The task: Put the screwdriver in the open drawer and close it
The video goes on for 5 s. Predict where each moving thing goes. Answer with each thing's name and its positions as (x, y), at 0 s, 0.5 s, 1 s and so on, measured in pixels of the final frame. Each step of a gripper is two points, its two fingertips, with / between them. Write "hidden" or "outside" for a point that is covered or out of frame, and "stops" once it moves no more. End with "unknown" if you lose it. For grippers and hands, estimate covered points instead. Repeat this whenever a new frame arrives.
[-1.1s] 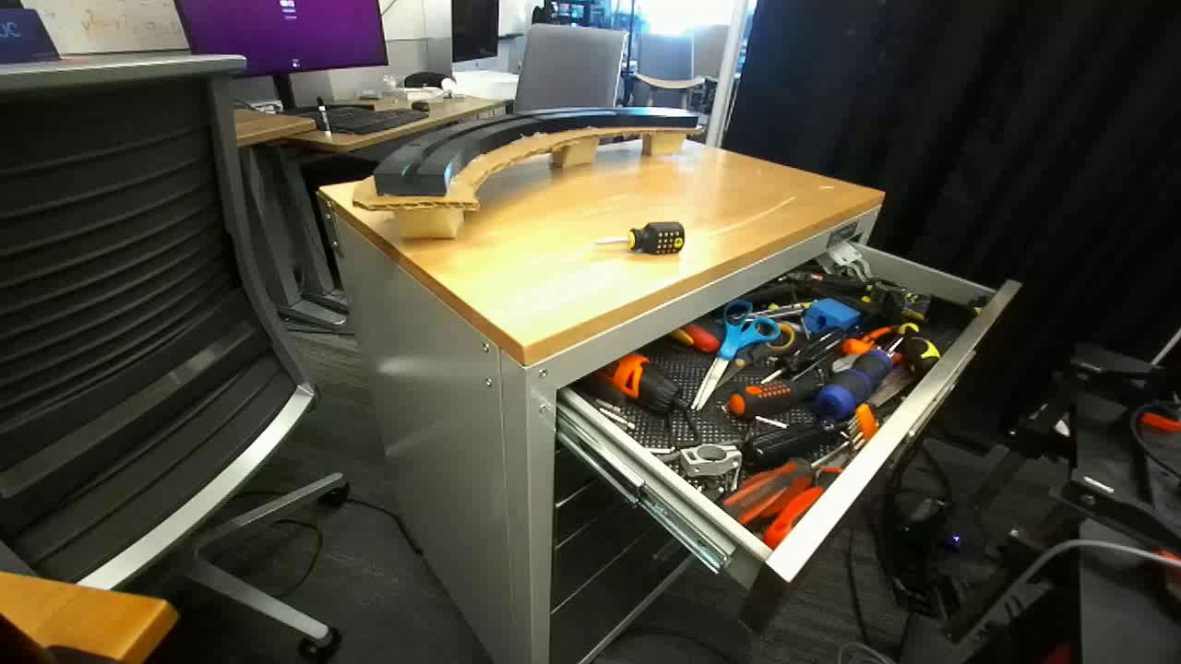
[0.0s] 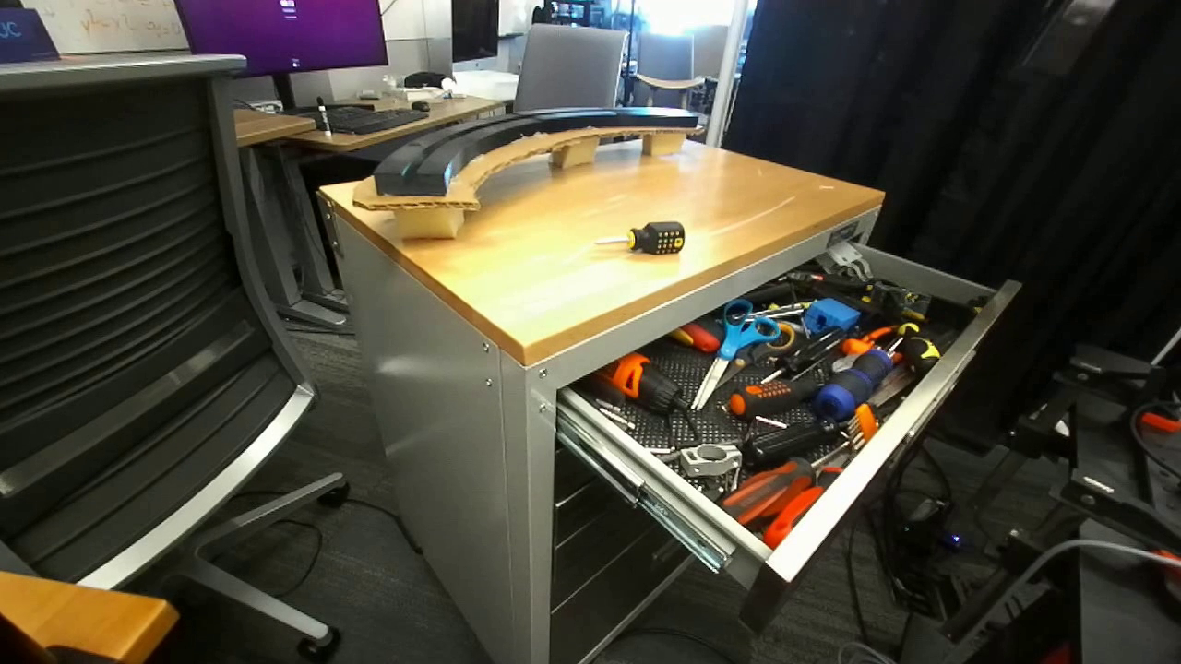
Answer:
stubby black and yellow screwdriver: (646, 238) (646, 238) (646, 238) (644, 242) (687, 309) (752, 406) (785, 453) (788, 456) (788, 456) (735, 420) (674, 380)
metal tool drawer with black front: (784, 395) (784, 395) (784, 395) (784, 395) (785, 395) (787, 396) (789, 397) (792, 398) (792, 398) (740, 374) (681, 347)
gripper: (1019, 84)/(1036, 77) (835, 177)/(837, 194) (688, 201)/(671, 237) (644, 242)/(632, 266) (665, 266)/(662, 275) (775, 343)/(793, 362) (783, 337)/(821, 384) (955, 394)/(983, 447) (986, 462)/(985, 482) (899, 442)/(898, 446) (807, 390)/(805, 395)

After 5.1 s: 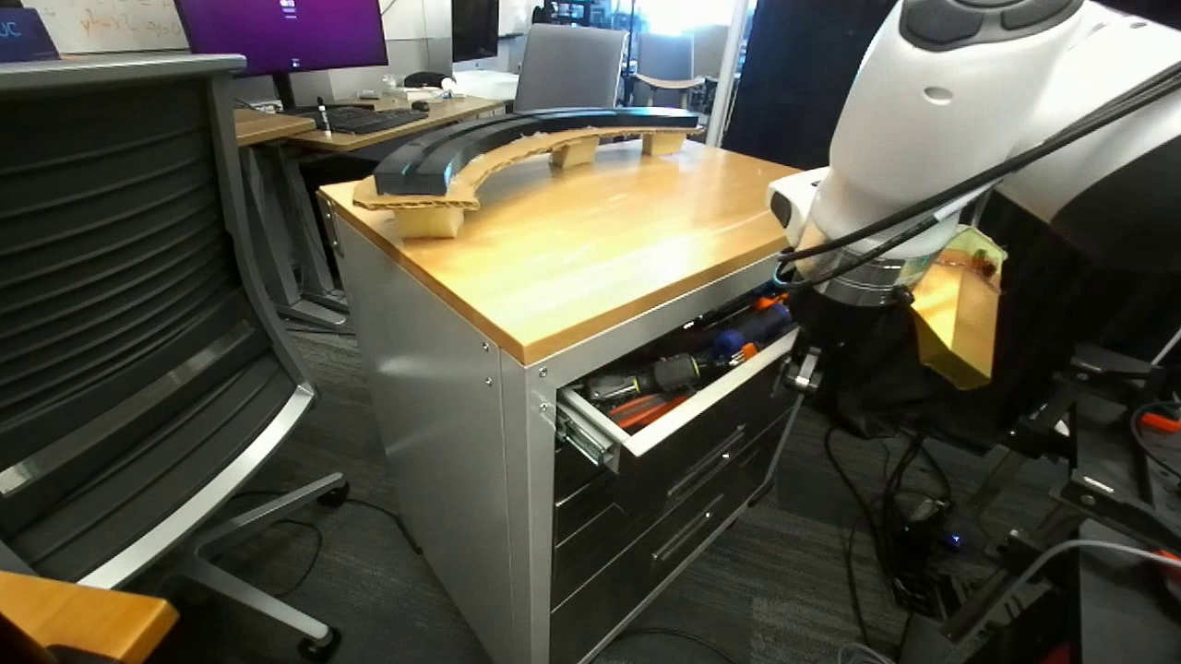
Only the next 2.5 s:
stubby black and yellow screwdriver: (666, 374) (640, 360) hidden hidden hidden hidden
metal tool drawer with black front: (674, 343) (639, 327) (622, 319) stops
gripper: (796, 384)/(795, 389) (748, 356)/(745, 362) (722, 336)/(719, 342) (719, 323)/(708, 349) (786, 281)/(772, 334) unknown

